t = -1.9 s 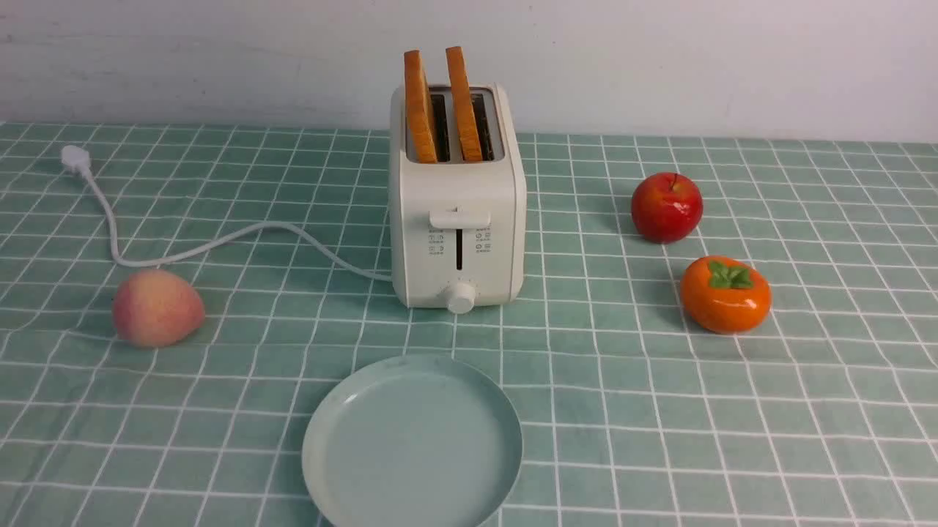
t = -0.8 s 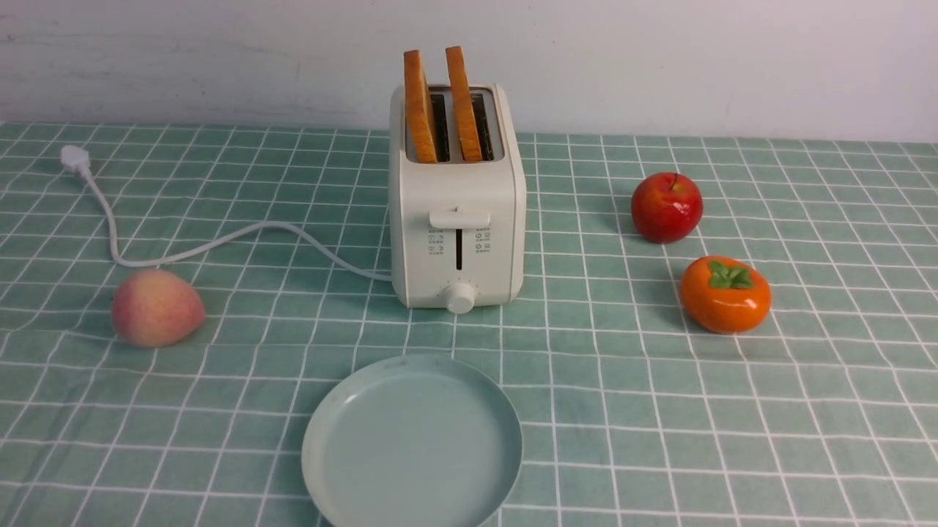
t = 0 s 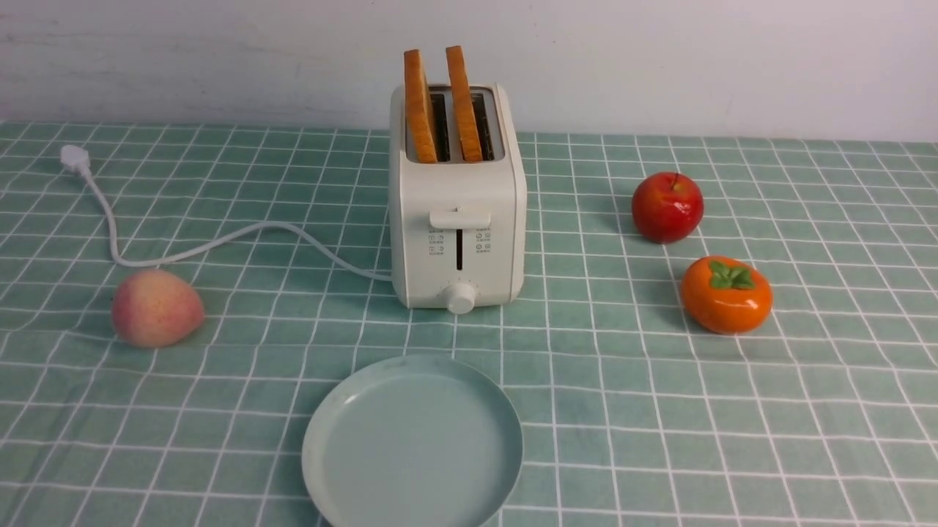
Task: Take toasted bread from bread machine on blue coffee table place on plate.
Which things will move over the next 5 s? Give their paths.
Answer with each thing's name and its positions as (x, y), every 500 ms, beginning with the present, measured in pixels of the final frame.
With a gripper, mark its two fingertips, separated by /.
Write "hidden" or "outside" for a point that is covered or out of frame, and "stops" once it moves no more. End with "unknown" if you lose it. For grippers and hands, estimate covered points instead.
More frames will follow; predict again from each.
toasted bread slice: (421, 116) (421, 116) (421, 116) (421, 116) (421, 110) (424, 122) (433, 293) (438, 417) (416, 436) (407, 449) (407, 449)
robot's left gripper: outside (77, 274)/(77, 274) (326, 136)/(326, 136) (392, 79)/(420, 67) (402, 115)/(442, 94) outside (398, 211)/(405, 209) (412, 378)/(418, 375) (353, 433)/(396, 424) (213, 366)/(229, 365) (116, 446)/(116, 446)
robot's right gripper: outside outside outside outside outside outside outside outside outside (826, 210)/(844, 211) (545, 88)/(577, 83)

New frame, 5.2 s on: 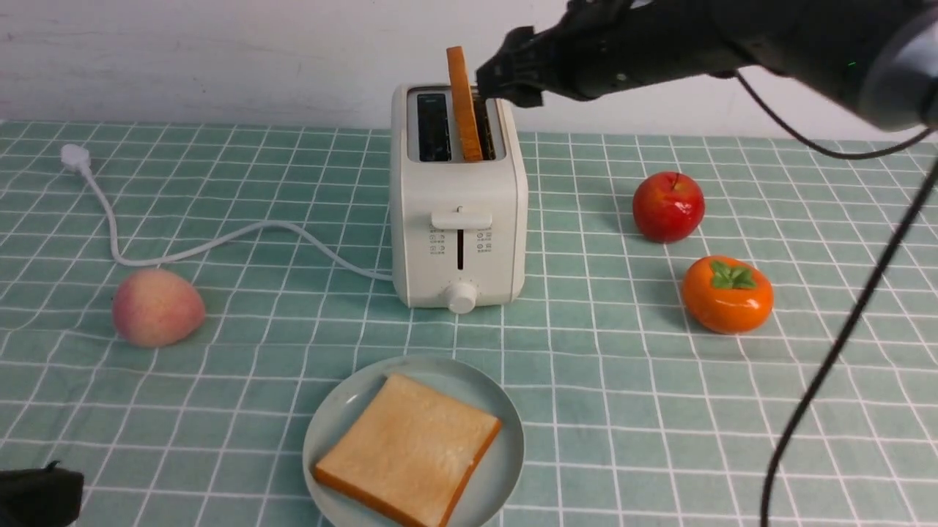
toasted bread slice: (465, 113) (475, 111) (491, 159) (507, 206) (406, 366) (406, 408) (416, 417) (427, 426) stops
robot's left gripper: (70, 494)/(70, 494) (15, 525)/(15, 525) (18, 526)/(18, 526) (22, 463)/(22, 463) outside (75, 516)/(75, 516) (75, 507)/(75, 507) (73, 456)/(73, 456) (83, 424)/(83, 424) (88, 428)/(89, 428) (89, 436)/(91, 436)
robot's right gripper: (483, 84)/(530, 76) (458, 118)/(488, 113) outside (545, 140)/(553, 142) (446, 305)/(453, 309) (442, 350)/(449, 355) (490, 321)/(531, 336) (870, 62)/(889, 63) outside outside outside

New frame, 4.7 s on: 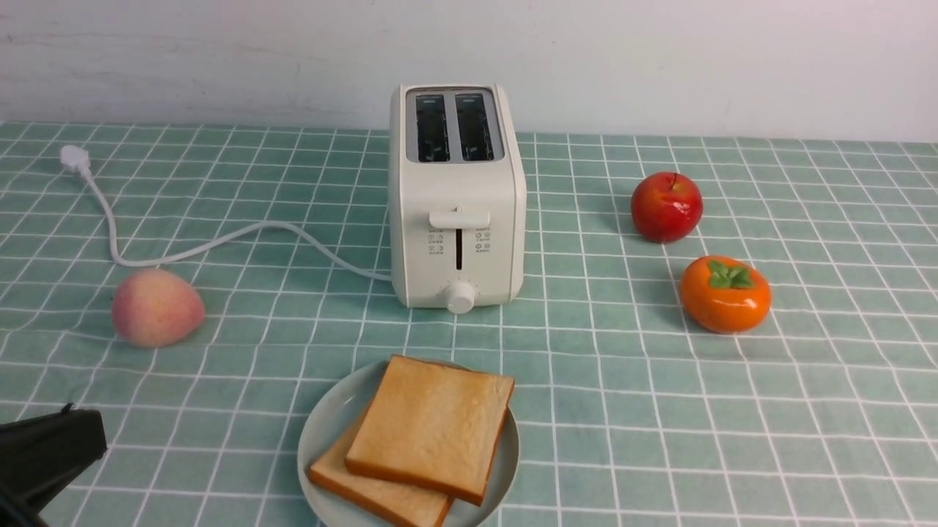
robot's left gripper: (88, 434)/(91, 434) (62, 445)/(65, 445) outside outside outside outside outside outside outside outside outside

